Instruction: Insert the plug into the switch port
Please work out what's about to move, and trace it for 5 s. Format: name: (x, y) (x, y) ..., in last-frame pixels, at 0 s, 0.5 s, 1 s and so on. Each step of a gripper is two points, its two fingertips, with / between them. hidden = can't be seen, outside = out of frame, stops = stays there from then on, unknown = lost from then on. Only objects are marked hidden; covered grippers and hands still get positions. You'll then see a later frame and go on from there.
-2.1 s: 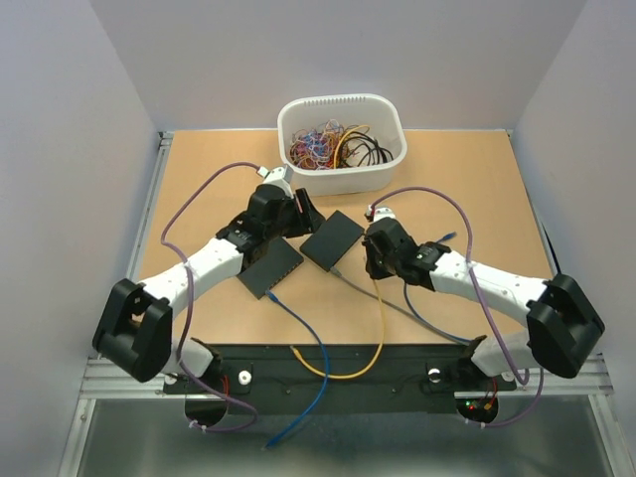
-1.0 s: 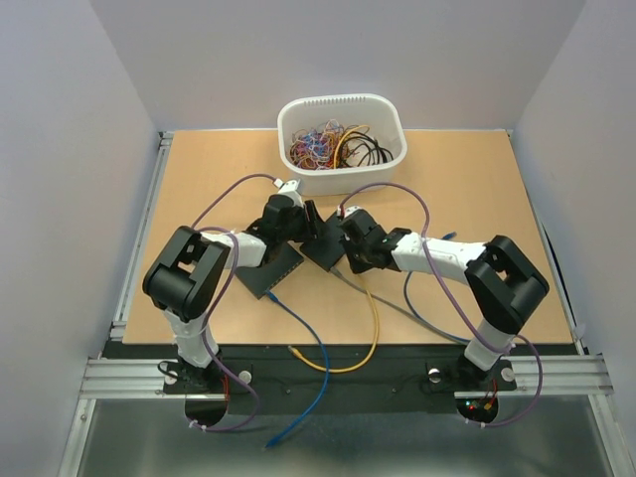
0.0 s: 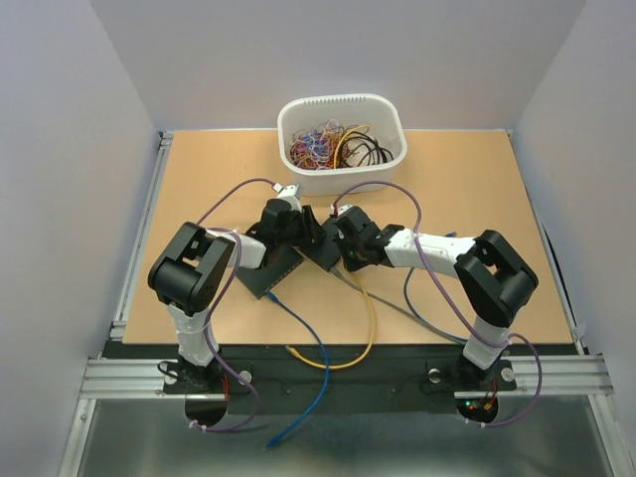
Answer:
black network switch: (332, 240) (333, 241) (335, 243) (336, 245) (339, 249) (342, 253) (344, 255) (344, 253) (341, 248) (338, 242) (333, 237)
yellow ethernet cable: (371, 345) (373, 346) (375, 346) (377, 347) (381, 349) (384, 351) (387, 352) (387, 349) (386, 344) (385, 338) (383, 330)
grey ethernet cable: (399, 309) (401, 310) (403, 311) (405, 312) (407, 315) (410, 317) (412, 318) (411, 317) (409, 313) (406, 308) (401, 303)
robot's left gripper: (314, 232)/(325, 232) (315, 232)/(326, 232) (319, 233)/(330, 234) (325, 236)/(335, 237) (330, 240)/(340, 242) (329, 245)/(340, 247) (330, 247)/(340, 249) (330, 246)/(341, 248) (326, 240)/(336, 242) (323, 234)/(334, 234) (312, 229)/(325, 229)
robot's right gripper: (347, 264)/(348, 263) (346, 264)/(348, 263) (349, 264)/(351, 263) (353, 266)/(354, 264) (357, 270)/(358, 268) (359, 272)/(360, 271) (360, 274)/(362, 273) (359, 273)/(360, 272) (351, 268)/(353, 267) (354, 261)/(356, 260) (348, 246)/(362, 240)

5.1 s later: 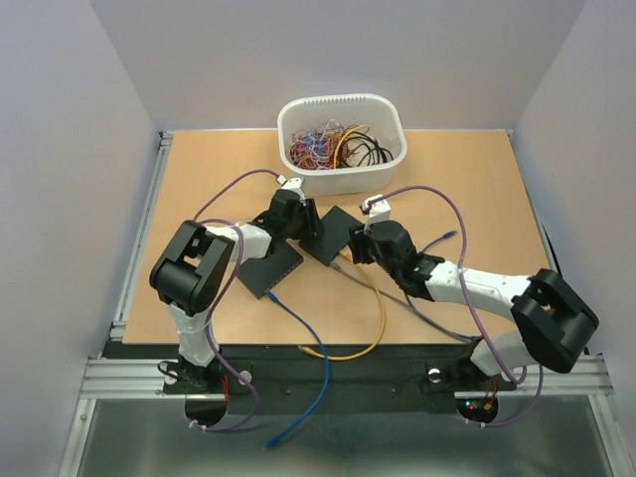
dark blue ethernet cable: (406, 295) (406, 295) (406, 295) (406, 295) (412, 295) (419, 297) (410, 302) (399, 300) (396, 303) stops
robot's left gripper: (308, 228)/(321, 227) (295, 228)/(313, 227) (290, 221)/(309, 219) (289, 219)/(307, 217) (289, 224)/(307, 222) (291, 226)/(308, 223) (293, 221)/(309, 220) (309, 233)/(322, 232) (326, 243)/(337, 242) (333, 240)/(335, 240) (333, 240)/(335, 239)
robot's right gripper: (349, 241)/(365, 235) (396, 231)/(420, 234) (432, 231)/(452, 240) (435, 235)/(452, 243) (444, 230)/(455, 236) (435, 226)/(437, 226) (349, 232)/(350, 231) (336, 250)/(337, 248) (330, 255)/(331, 253) (330, 253)/(332, 251) (330, 251)/(338, 239)

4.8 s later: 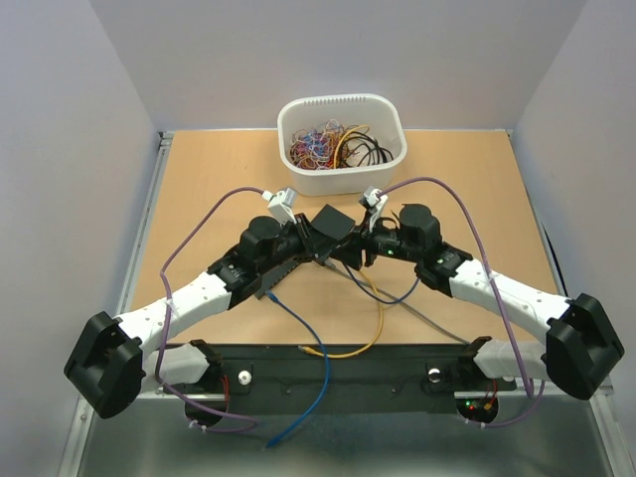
dark blue ethernet cable: (394, 303) (394, 300) (393, 300) (393, 300) (392, 300) (392, 300) (394, 303) (414, 307) (423, 307) (419, 306) (412, 300)
robot's left gripper: (333, 240)/(335, 240) (332, 238)/(334, 238) (332, 238)/(334, 237) (332, 238)/(333, 238) (332, 238)/(334, 238) (332, 237)/(334, 237) (328, 240)/(333, 240) (295, 231)/(312, 228) (293, 216)/(308, 214) (303, 222)/(315, 221) (311, 223)/(322, 222)
robot's right gripper: (328, 255)/(336, 244) (331, 252)/(338, 242) (331, 254)/(336, 247) (330, 257)/(334, 251) (330, 257)/(332, 254) (330, 256)/(331, 254) (334, 255)/(337, 253) (360, 252)/(363, 250) (364, 251)/(368, 250) (361, 255)/(364, 254) (352, 251)/(356, 249)

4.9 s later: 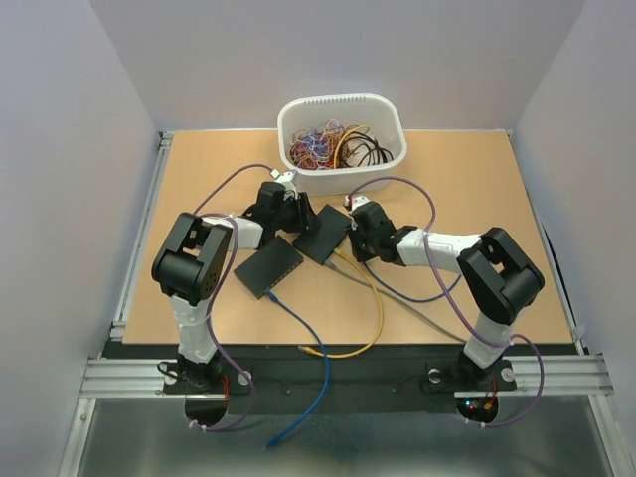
yellow ethernet cable: (381, 326) (381, 326) (381, 326) (379, 327) (369, 337) (367, 337) (367, 335) (367, 333) (365, 327) (365, 324) (368, 330)
dark blue ethernet cable: (412, 300) (411, 298) (410, 297) (410, 296) (417, 294) (417, 292) (414, 289) (412, 287) (407, 280) (405, 276) (409, 279)
grey ethernet cable: (396, 299) (398, 300) (398, 300) (397, 301) (393, 313) (392, 312) (391, 309) (390, 307) stops
robot's left gripper: (309, 222)/(320, 222) (316, 222)/(326, 222) (317, 221)/(328, 221) (321, 218)/(331, 220) (331, 223)/(340, 228) (331, 222)/(340, 227) (328, 223)/(337, 227) (322, 222)/(332, 225) (317, 217)/(329, 220) (307, 216)/(322, 218) (296, 224)/(315, 223)
robot's right gripper: (354, 252)/(357, 250) (351, 250)/(354, 249) (349, 250)/(352, 248) (349, 250)/(352, 248) (353, 257)/(356, 255) (353, 257)/(355, 255) (349, 255)/(351, 253) (346, 251)/(348, 249) (342, 246)/(344, 244) (338, 240)/(341, 238) (340, 241)/(350, 235)

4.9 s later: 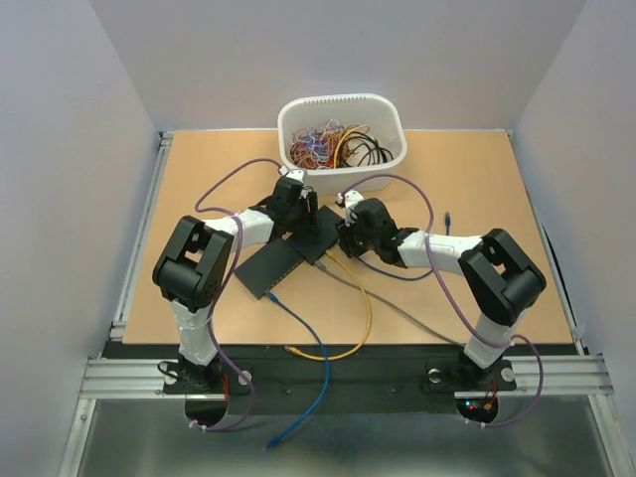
robot's left gripper: (299, 224)/(318, 223) (284, 213)/(305, 212) (237, 203)/(270, 195) (191, 232)/(222, 215) (191, 238)/(225, 227) (189, 253)/(221, 248) (193, 231)/(225, 226) stops
robot's right gripper: (341, 244)/(349, 239) (343, 239)/(361, 229) (339, 230)/(366, 215) (342, 235)/(367, 218) (361, 229)/(393, 218) (369, 225)/(402, 216) (409, 225)/(444, 223) (456, 237)/(488, 247) (434, 244)/(464, 248) (429, 231)/(459, 232) (429, 230)/(460, 231)

